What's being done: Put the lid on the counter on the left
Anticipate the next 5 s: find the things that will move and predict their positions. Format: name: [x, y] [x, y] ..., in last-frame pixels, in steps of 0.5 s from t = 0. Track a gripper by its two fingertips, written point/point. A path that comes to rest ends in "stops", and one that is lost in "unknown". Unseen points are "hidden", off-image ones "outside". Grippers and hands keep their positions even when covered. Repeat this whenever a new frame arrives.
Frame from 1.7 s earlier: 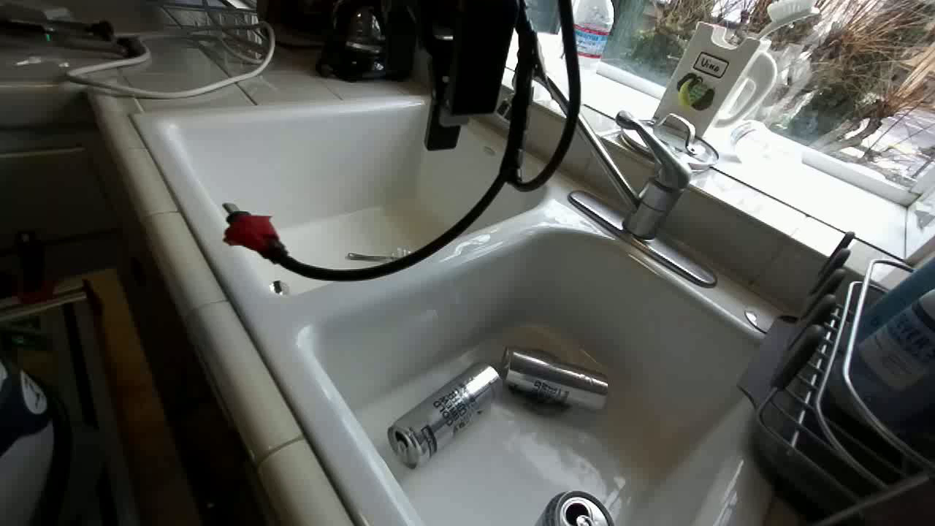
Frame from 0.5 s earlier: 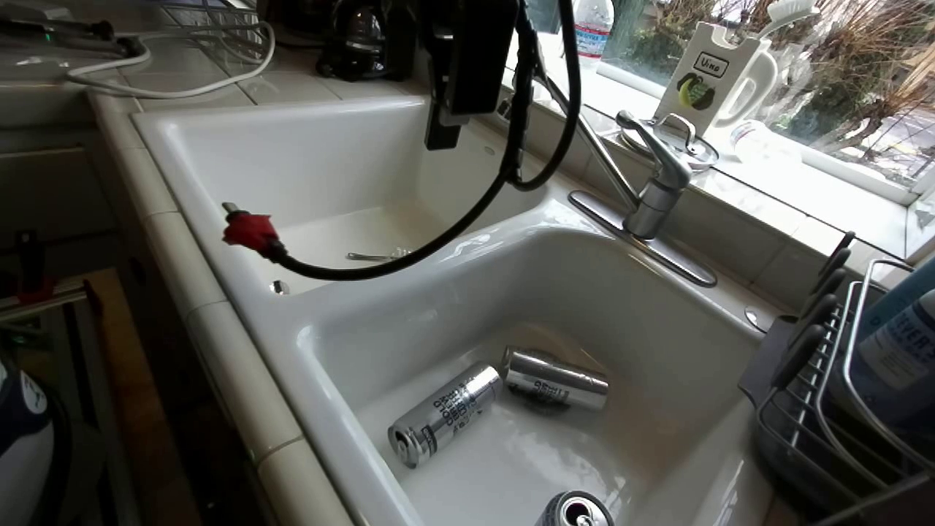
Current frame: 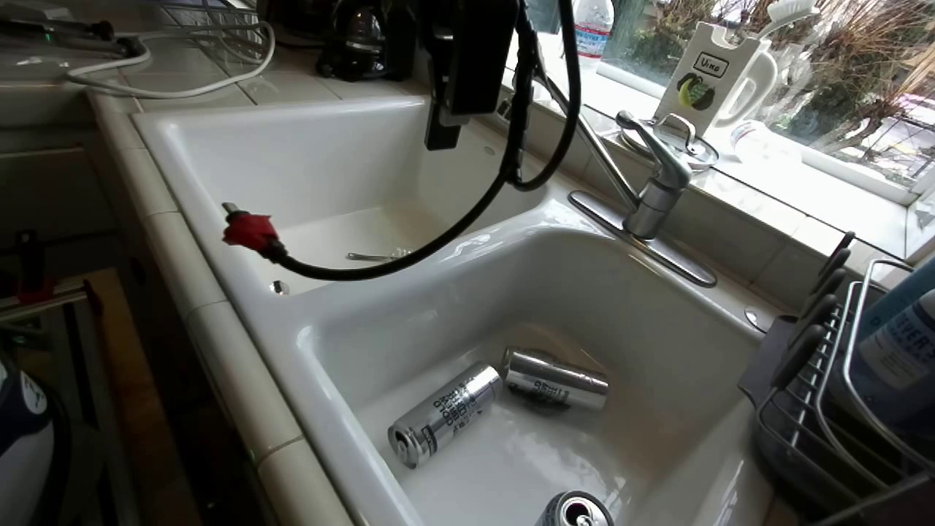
gripper: [440, 149]/[400, 78] [464, 121]/[418, 55] [556, 12]/outside outside outside [742, 26]/outside [742, 74]/[678, 49] [747, 86]/[684, 62] [729, 117]/[671, 95] [708, 110]/[654, 95] [709, 119]/[662, 105]

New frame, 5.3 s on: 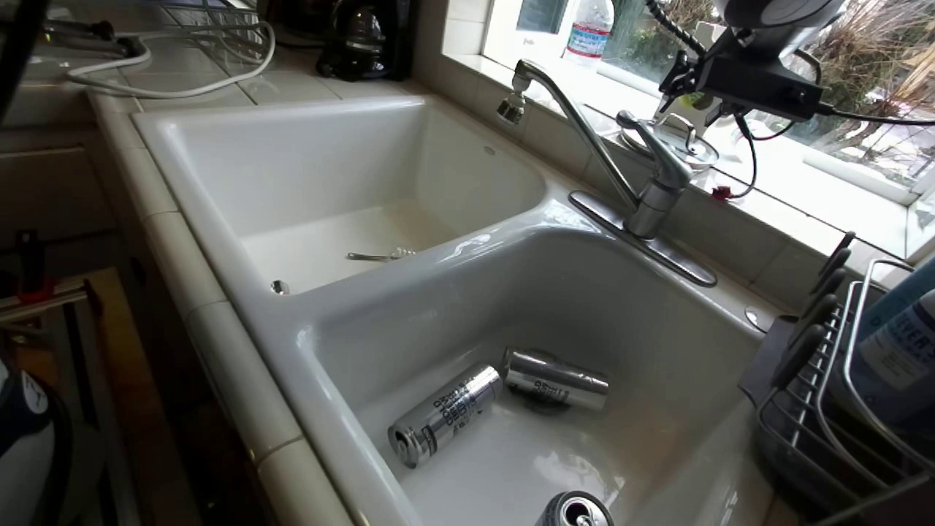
glass pot lid with metal rim: [668, 142] [668, 142] [671, 141] [677, 134] [692, 119] [708, 101] [690, 89] [672, 77] [641, 36] [614, 1] hidden
gripper: [707, 123]/[664, 111] [698, 135]/[660, 125] [684, 128]/[674, 126] [685, 125]/[675, 123] [706, 101]/[696, 98] [731, 87]/[720, 82] [722, 82]/[710, 76] [695, 68]/[683, 62] [654, 6]/[638, 3] outside outside

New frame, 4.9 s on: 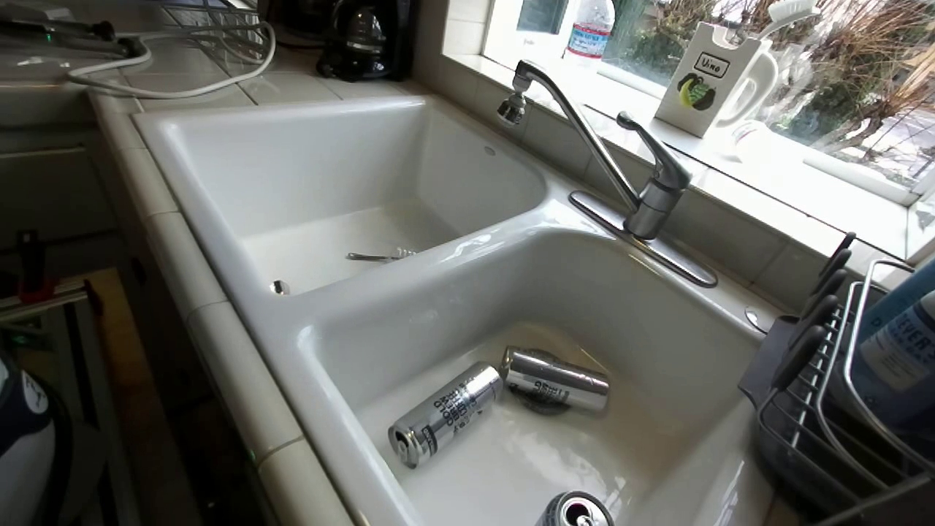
glass pot lid with metal rim: hidden hidden hidden [338, 5] [312, 19] [307, 44] [302, 57] [302, 63] [295, 72] stops
gripper: outside outside outside outside outside [309, 29]/[301, 29] [299, 43]/[292, 43] [300, 46]/[293, 47] [292, 57]/[285, 58] [290, 60]/[283, 61] [296, 66]/[290, 67]

